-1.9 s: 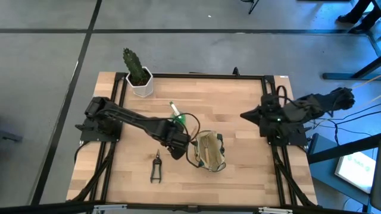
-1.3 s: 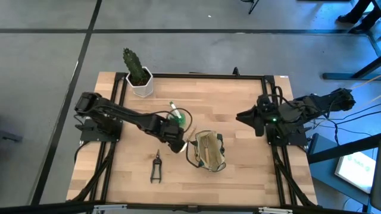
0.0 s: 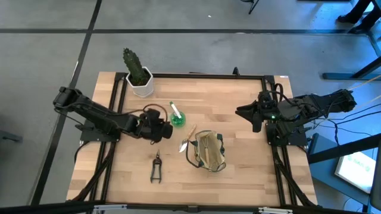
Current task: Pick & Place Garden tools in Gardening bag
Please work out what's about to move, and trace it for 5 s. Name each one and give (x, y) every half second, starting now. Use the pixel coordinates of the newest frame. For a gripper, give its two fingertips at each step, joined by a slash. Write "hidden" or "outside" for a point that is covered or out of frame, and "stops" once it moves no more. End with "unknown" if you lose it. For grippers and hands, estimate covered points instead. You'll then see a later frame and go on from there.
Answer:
robot's left gripper: (165, 120)/(170, 123) (166, 124)/(172, 127) (169, 134)/(174, 138) (175, 121)/(177, 129) (174, 105)/(175, 113) (174, 98)/(178, 103) (185, 81)/(189, 86) (188, 101)/(188, 106) (180, 102)/(178, 109) (177, 107)/(173, 113) (177, 104)/(173, 110)
robot's right gripper: (235, 112)/(236, 109) (235, 112)/(236, 109) (235, 112)/(236, 109) (235, 112)/(236, 109) (235, 112)/(236, 109) (235, 107)/(236, 104) (228, 108)/(230, 104) (225, 116)/(226, 113) stops

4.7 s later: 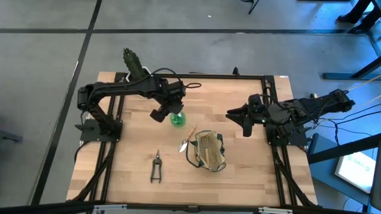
green spray bottle: (177, 117) (177, 115) (177, 114) (177, 112) (177, 112) (177, 112) (177, 112) (177, 112) (177, 113) (178, 114) (187, 124)
robot's left gripper: (177, 107)/(172, 112) (179, 105)/(174, 110) (183, 96)/(182, 103) (178, 99)/(184, 102) (175, 101)/(182, 103) (173, 98)/(180, 101) (175, 102)/(181, 105) (176, 101)/(182, 103) (176, 105)/(182, 108) (177, 106)/(178, 107) (188, 107)/(190, 108)
robot's right gripper: (225, 115)/(227, 112) (225, 115)/(227, 112) (225, 115)/(227, 112) (228, 120)/(230, 118) (238, 127)/(237, 122) (251, 127)/(247, 124) (252, 127)/(248, 124) (253, 128)/(249, 125) (258, 129)/(254, 125) (259, 129)/(254, 125) (267, 122)/(262, 118)

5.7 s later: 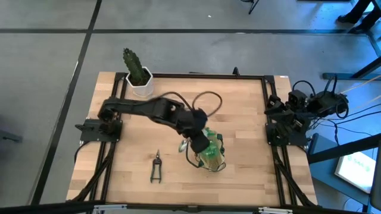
green spray bottle: (209, 145) (209, 146) (208, 147) (208, 150) (207, 159) (207, 161) (203, 155) (197, 143) (192, 132) (192, 137) (193, 142)
canvas gardening bag: (209, 151) (208, 151) (206, 151) (205, 152) (202, 154) (203, 155) (200, 150) (195, 141) (190, 132) (190, 135) (191, 138)
robot's left gripper: (202, 137)/(203, 139) (202, 138)/(203, 139) (201, 136)/(201, 138) (204, 142)/(205, 144) (203, 149)/(204, 151) (204, 151)/(204, 153) (197, 154)/(197, 156) (196, 138)/(197, 140) (194, 124)/(194, 125) (193, 135)/(194, 137) (195, 138)/(196, 141)

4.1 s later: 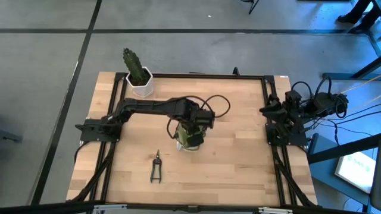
green spray bottle: (192, 133) (192, 138) (193, 143) (193, 145) stops
canvas gardening bag: (190, 132) (191, 135) (191, 138) stops
robot's left gripper: (194, 127)/(194, 129) (193, 136)/(194, 138) (195, 138)/(196, 142) (195, 136)/(196, 142) (189, 102)/(193, 106) (174, 139)/(175, 143) (158, 158)/(159, 161) (161, 170)/(164, 173) (160, 174)/(164, 175) (156, 169)/(167, 172) (151, 169)/(163, 171)
robot's right gripper: (262, 114)/(259, 110) (262, 115)/(259, 111) (261, 114)/(259, 111) (262, 114)/(259, 111) (261, 113)/(258, 109) (260, 110)/(258, 107) (259, 111)/(257, 108) (259, 111)/(257, 109) (260, 118)/(257, 115) (258, 122)/(255, 117) (258, 123)/(254, 117)

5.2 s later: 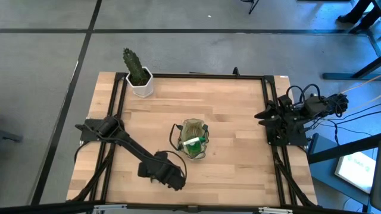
pruning shears: (157, 168) (157, 168) (157, 168) hidden hidden hidden hidden hidden (192, 131) stops
robot's left gripper: (152, 173)/(164, 174) (148, 175)/(160, 177) (153, 171)/(165, 172) (149, 170)/(160, 172) (153, 171)/(164, 172) (155, 172)/(163, 172) (167, 165)/(175, 166) (186, 138)/(190, 138) (189, 135)/(190, 135) stops

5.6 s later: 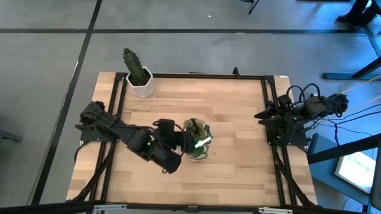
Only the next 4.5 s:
robot's left gripper: (189, 132)/(190, 132) (172, 117)/(172, 117) (172, 115)/(172, 115) (175, 117)/(175, 117) (174, 116)/(176, 118) (176, 116)/(183, 120) (177, 120)/(184, 124) (180, 119)/(186, 123) (182, 114)/(186, 120) (180, 118)/(186, 123)

